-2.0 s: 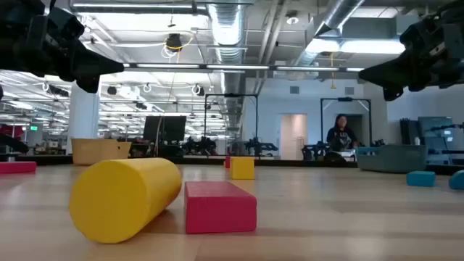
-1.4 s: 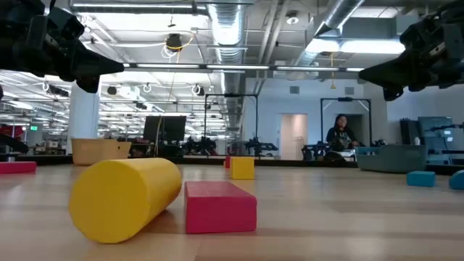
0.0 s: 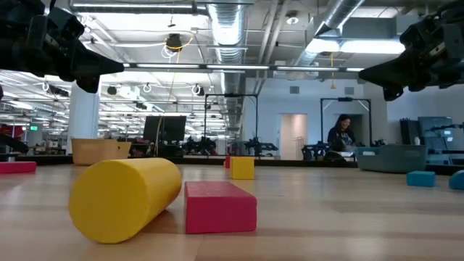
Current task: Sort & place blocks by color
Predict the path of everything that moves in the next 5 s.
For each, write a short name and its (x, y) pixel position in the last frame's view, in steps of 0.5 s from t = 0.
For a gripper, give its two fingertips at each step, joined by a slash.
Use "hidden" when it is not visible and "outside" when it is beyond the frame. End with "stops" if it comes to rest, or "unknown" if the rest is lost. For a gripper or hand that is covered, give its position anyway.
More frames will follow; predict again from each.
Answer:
robot's left gripper: (122, 69)/(122, 69) (126, 62)/(126, 62) (124, 74)/(124, 74) (127, 78)/(127, 78) (128, 81)/(130, 72) (129, 82)/(131, 73) (142, 76)/(144, 68) (170, 92)/(173, 86) (189, 71)/(193, 65) (188, 76)/(196, 64) (167, 81)/(176, 68)
robot's right gripper: (361, 79)/(359, 80) (361, 78)/(359, 80) (354, 57)/(354, 60) (352, 96)/(353, 99) (346, 93)/(348, 95) (359, 87)/(361, 89) (346, 94)/(349, 96) (369, 110)/(379, 114) (379, 102)/(393, 109) (341, 106)/(354, 114) (357, 142)/(371, 146)

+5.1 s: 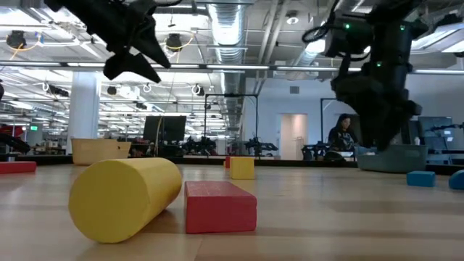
blue rectangular block: (420, 178) (420, 178) (420, 178) (403, 178) (395, 177) (394, 177) (394, 177) (394, 177) (394, 177) (393, 173) (389, 156)
robot's left gripper: (159, 80)/(168, 68) (154, 98)/(159, 93) (159, 104)/(161, 103) (158, 106)/(160, 104) (180, 84)/(183, 80) (211, 62)/(216, 52) (205, 49)/(210, 36) (199, 40)/(203, 28) (199, 35)/(203, 20) (197, 46)/(202, 36) (197, 57)/(204, 48)
robot's right gripper: (370, 149)/(385, 153) (424, 151)/(448, 150) (420, 170)/outside (397, 172)/(439, 174) (384, 144)/(395, 151) (378, 136)/(357, 137) (387, 162)/(354, 161) (398, 175)/(355, 172) (401, 179)/(356, 175) (417, 186)/(376, 183) (385, 170)/(376, 170)

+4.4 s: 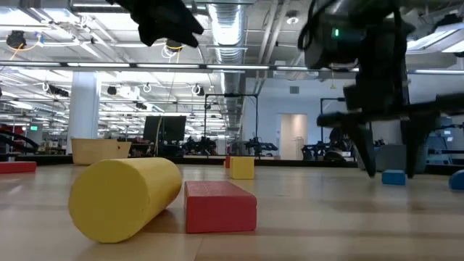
blue rectangular block: (394, 177) (389, 159) (385, 141) hidden hidden hidden hidden hidden hidden hidden hidden
robot's left gripper: (197, 45)/(201, 34) (197, 55)/(203, 46) (202, 59)/(209, 48) (201, 61)/(208, 50) (194, 68)/(201, 59) (192, 70)/(199, 63) (217, 36)/(223, 23) (257, 6)/outside (305, 5)/outside (310, 11)/outside outside
robot's right gripper: (416, 181)/(375, 179) (395, 182)/(384, 181) (346, 124)/(348, 124) (370, 151)/(375, 151) (374, 167)/(387, 165) (362, 144)/(374, 143) (371, 123)/(381, 128) (444, 111)/(450, 121) outside outside outside

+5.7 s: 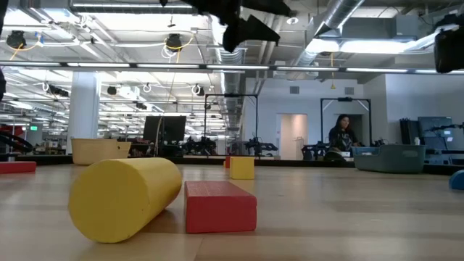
blue half-round block: (461, 180) (461, 180) (460, 180) (459, 180) (442, 172) (374, 143) hidden hidden hidden hidden hidden
robot's left gripper: (277, 36)/(286, 13) (246, 53)/(247, 39) (265, 34)/(271, 14) (262, 30)/(273, 7) (202, 53)/(210, 36) (178, 38)/(181, 18) (174, 36)/(181, 14) (175, 39)/(182, 17) (172, 34)/(179, 9) (164, 25)/(164, 4) (180, 42)/(175, 23)
robot's right gripper: outside outside outside outside (443, 169)/(447, 171) (370, 143)/(376, 142) (379, 146)/(386, 142) (382, 162)/(393, 156) (363, 146)/(379, 142) (409, 126)/(442, 131) outside

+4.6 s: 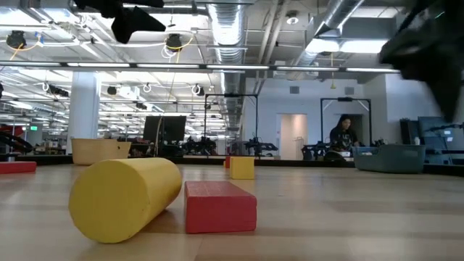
small blue block: hidden hidden hidden hidden (461, 119) (401, 110) hidden hidden hidden hidden hidden
robot's left gripper: (165, 28)/(163, 7) (182, 44)/(177, 25) (181, 44)/(176, 23) (181, 46)/(177, 26) (186, 50)/(182, 35) (193, 44)/(197, 31) (180, 60)/(187, 51) (174, 68)/(184, 62) (161, 71)/(171, 66) (145, 76)/(155, 67) (145, 71)/(145, 57)
robot's right gripper: (456, 123)/outside outside outside outside outside (384, 103)/(394, 104) (378, 141)/(388, 139) (392, 166)/(409, 163) (383, 157)/(402, 155) (341, 124)/(352, 127) (297, 106)/(308, 111)

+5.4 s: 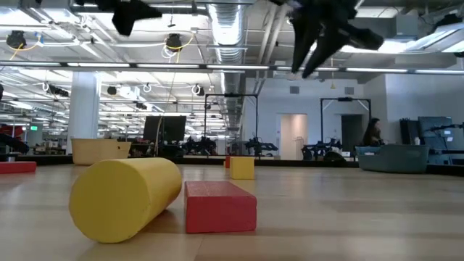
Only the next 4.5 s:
yellow cube: (242, 168) (242, 168) (242, 168) (242, 168) (242, 168) (241, 167) (239, 165) (195, 127) (140, 99) (119, 115)
robot's left gripper: (162, 14)/outside (186, 32)/(184, 4) (204, 16)/outside (165, 33)/(170, 9) (166, 35)/(168, 15) (155, 63)/(154, 51) (158, 59)/(159, 54) (185, 4)/outside (157, 20)/(167, 11) (134, 61)/(147, 58)
robot's right gripper: (295, 73)/(305, 78) (310, 73)/(320, 83) (271, 88)/(287, 108) (240, 123)/(246, 127) (222, 116)/(230, 124) (231, 162)/(236, 159) (222, 162)/(231, 167) (182, 111)/(190, 117) (132, 88)/(139, 94) (120, 108)/(125, 114)

